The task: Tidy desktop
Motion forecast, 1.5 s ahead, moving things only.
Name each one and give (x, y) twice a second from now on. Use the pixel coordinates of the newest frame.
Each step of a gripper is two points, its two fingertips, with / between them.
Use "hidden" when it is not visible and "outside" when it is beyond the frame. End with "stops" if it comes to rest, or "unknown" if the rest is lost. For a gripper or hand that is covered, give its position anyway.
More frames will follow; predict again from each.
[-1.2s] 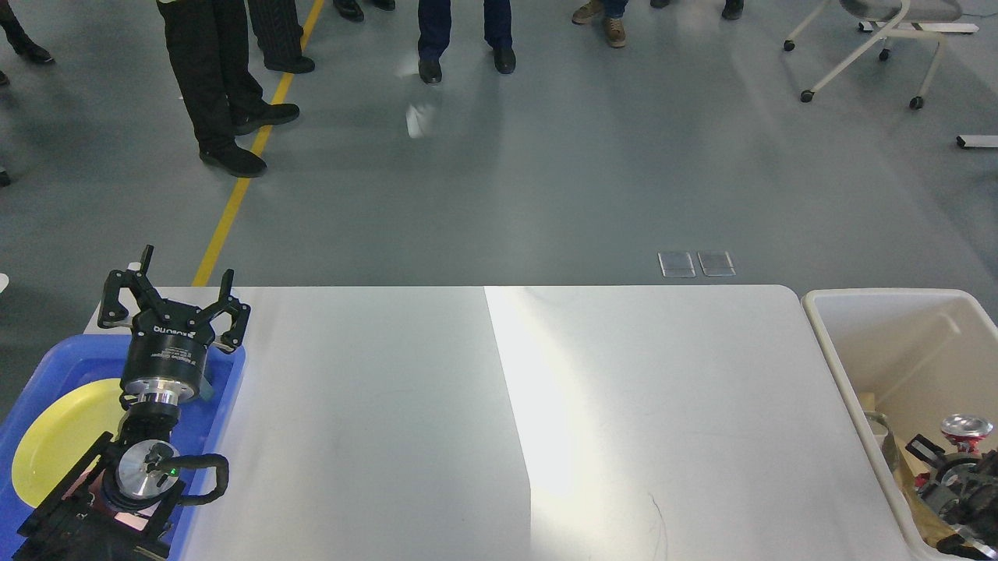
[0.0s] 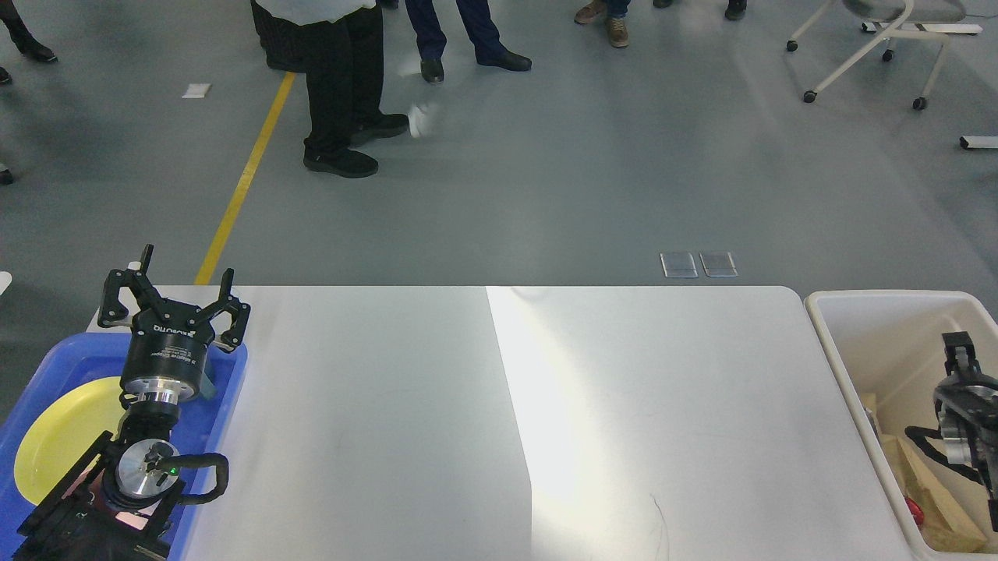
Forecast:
robot's right gripper: (961, 353)/(974, 414) (889, 285)/(856, 337) (892, 244)/(828, 279) (843, 256)/(782, 289)

